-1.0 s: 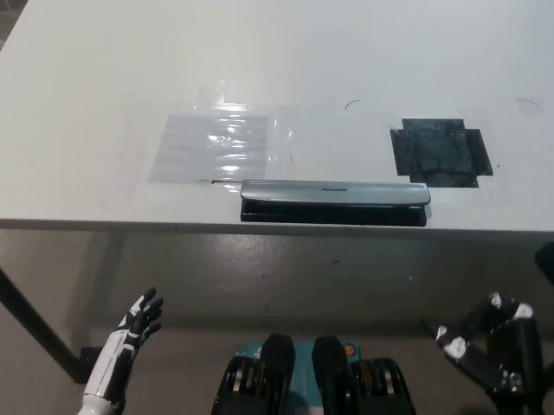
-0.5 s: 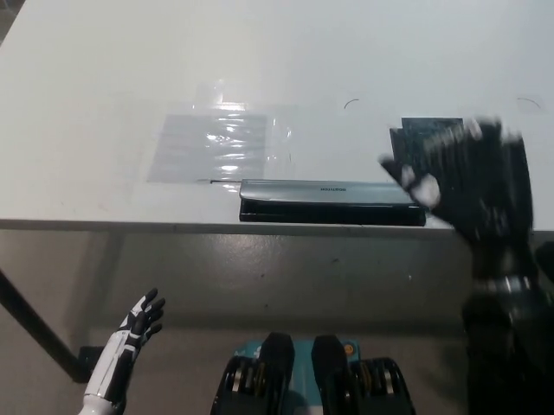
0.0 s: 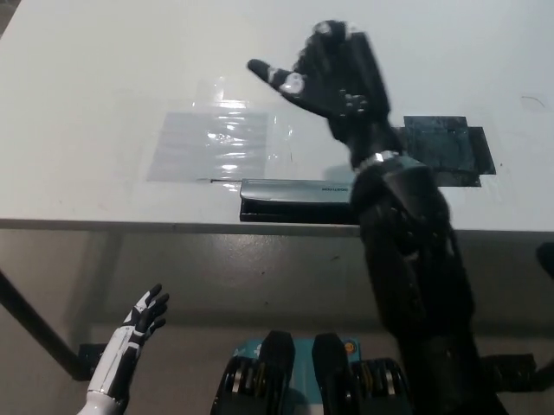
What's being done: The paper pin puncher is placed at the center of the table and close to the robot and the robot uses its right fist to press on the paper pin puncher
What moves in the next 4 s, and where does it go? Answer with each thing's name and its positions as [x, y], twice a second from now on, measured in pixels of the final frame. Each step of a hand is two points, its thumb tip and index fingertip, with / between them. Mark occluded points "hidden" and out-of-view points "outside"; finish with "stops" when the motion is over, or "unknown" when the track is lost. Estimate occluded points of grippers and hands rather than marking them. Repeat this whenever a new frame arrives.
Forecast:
left robot hand: [145, 310]/[159, 285] [146, 309]/[161, 283] [149, 309]/[163, 283] [150, 311]/[164, 285] [151, 316]/[165, 290] [153, 324]/[165, 299] [153, 324]/[165, 300] [152, 313]/[166, 288] [154, 311]/[168, 285]
right robot hand: [249, 64]/[295, 67] [236, 121]/[277, 120] [267, 155]/[292, 148] [267, 167]/[291, 162] [265, 169]/[289, 162] [308, 147]/[350, 151] [396, 162]/[441, 152] [457, 343]/[493, 317] [407, 360]/[460, 279]

